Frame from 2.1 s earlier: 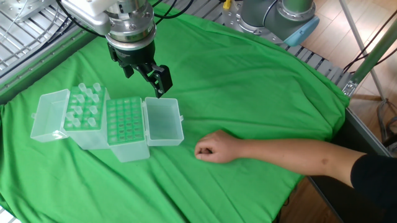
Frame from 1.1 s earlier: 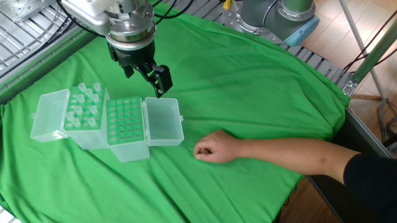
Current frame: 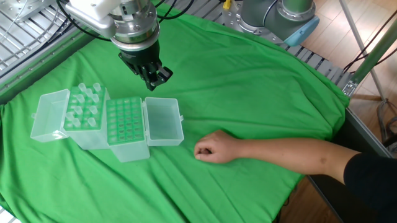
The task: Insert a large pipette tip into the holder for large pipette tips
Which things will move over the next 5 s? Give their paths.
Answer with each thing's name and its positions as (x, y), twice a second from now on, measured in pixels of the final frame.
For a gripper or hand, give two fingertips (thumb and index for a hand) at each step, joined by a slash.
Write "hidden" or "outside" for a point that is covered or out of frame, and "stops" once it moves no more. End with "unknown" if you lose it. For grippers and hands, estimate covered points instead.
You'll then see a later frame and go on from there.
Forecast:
gripper: (153, 86)/(153, 86) (152, 82)/(152, 81) (150, 79)/(150, 79) (148, 78)/(147, 77) (142, 76)/(142, 76) (150, 83)/(142, 79) (152, 84)/(142, 79) (137, 77)/(122, 73) (111, 74)/(95, 72) stops

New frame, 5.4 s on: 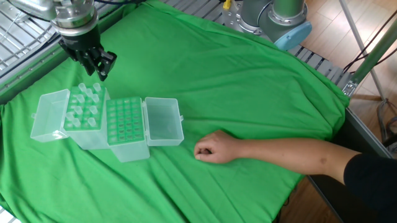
gripper: (105, 80)/(93, 74) (103, 82)/(93, 77) (106, 80)/(95, 75) (105, 83)/(94, 78) (103, 88)/(92, 83) (101, 88)/(90, 83) (103, 89)/(92, 84) (104, 91)/(94, 86) (103, 91)/(96, 88) (99, 89)/(98, 88) (98, 87)/(98, 87)

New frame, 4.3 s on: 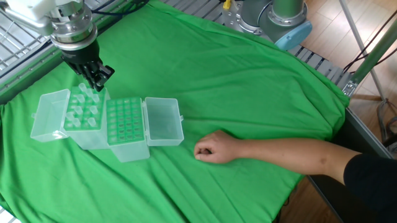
clear large pipette tip: (104, 98) (104, 98) (102, 94) (100, 89) (97, 83) (94, 75) (91, 72) (90, 73) (88, 72) (90, 67) (103, 69)
clear large pipette tip: (89, 98) (89, 98) (90, 98) (90, 97) (90, 96) (90, 95) (90, 95) (90, 96) (90, 98) (96, 100) (101, 102)
clear lidded box with green rack of pipette tips: (74, 118) (74, 118) (75, 117) (76, 117) (77, 116) (78, 116) (77, 116) (77, 116) (79, 118) (82, 118) (82, 119)
clear lidded tip holder with green perforated rack: (142, 127) (142, 127) (142, 127) (143, 127) (143, 127) (144, 127) (144, 127) (146, 124) (147, 128) (147, 133) (141, 137)
human hand: (196, 156)/(197, 154) (196, 156)/(197, 154) (196, 156)/(197, 154) (196, 156)/(197, 154) (196, 156)/(197, 154) (194, 150)/(194, 152) (182, 128)/(177, 140) (180, 127)/(172, 131) (183, 139)/(172, 142) (182, 150)/(170, 153) (172, 159)/(162, 161)
gripper: (101, 90)/(97, 88) (98, 88)/(98, 88) (98, 86)/(97, 86) (95, 79)/(95, 79) (91, 69)/(90, 69) (87, 61)/(87, 61) (84, 56)/(83, 56) (82, 57)/(82, 57) (78, 63)/(77, 63) (80, 48)/(80, 48) (93, 46)/(93, 46)

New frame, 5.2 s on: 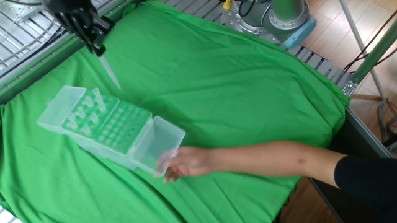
clear large pipette tip: (109, 71) (110, 87) (111, 92) (114, 93) (116, 94) (117, 91) (118, 92) (118, 94) (117, 97) (123, 110) (127, 118)
human hand: (167, 163)/(158, 165) (173, 161)/(168, 172) (181, 168)/(175, 172) (181, 168)/(175, 172) (180, 168)/(174, 171) (179, 139)/(166, 143) stops
gripper: (99, 49)/(98, 49) (101, 65)/(100, 64) (102, 73)/(102, 73) (105, 75)/(105, 75) (108, 75)/(108, 75) (109, 73)/(109, 73) (109, 73)/(109, 72) (110, 75)/(110, 75) (110, 78)/(109, 78) (113, 86)/(103, 83) (113, 88)/(101, 85)

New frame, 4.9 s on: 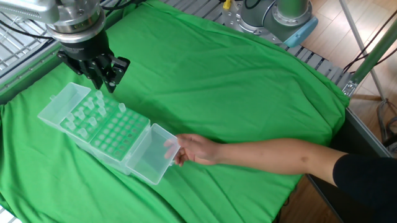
clear large pipette tip: (105, 107) (105, 107) (105, 107) (105, 107) (105, 107) (105, 106) (105, 106) (105, 105) (105, 105) (104, 104) (102, 98)
human hand: (178, 140)/(165, 144) (179, 140)/(165, 145) (169, 118)/(167, 126) (167, 126)/(165, 126) (152, 121)/(138, 111) (137, 112)/(111, 96) (133, 113)/(111, 95) (130, 114)/(110, 94) stops
gripper: (114, 88)/(101, 85) (107, 88)/(95, 85) (95, 90)/(82, 89) (92, 91)/(77, 90) (96, 95)/(81, 94) (101, 97)/(87, 95) (106, 94)/(92, 93) (107, 95)/(94, 93) (106, 96)/(96, 95) (101, 96)/(97, 95) (97, 90)/(97, 90)

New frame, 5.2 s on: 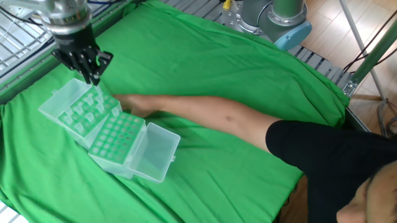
clear large pipette tip: (101, 95) (99, 81) (105, 80) (112, 79) (120, 79) (125, 94) (127, 106) (128, 109) stops
clear lidded box with green rack of pipette tips: (81, 115) (85, 110) (90, 105) (97, 99) (103, 92) stops
human hand: (130, 116)/(112, 95) (130, 115)/(115, 94) (140, 120)/(127, 106) (154, 125)/(142, 123) (167, 131)/(157, 139) (175, 141)/(159, 144) (176, 144)/(159, 146) stops
gripper: (95, 83)/(95, 83) (90, 67)/(90, 67) (84, 51)/(84, 51) (88, 41)/(87, 41) (107, 54)/(106, 53) (116, 75)/(115, 75) (119, 87)/(118, 87) (120, 90)/(120, 90) stops

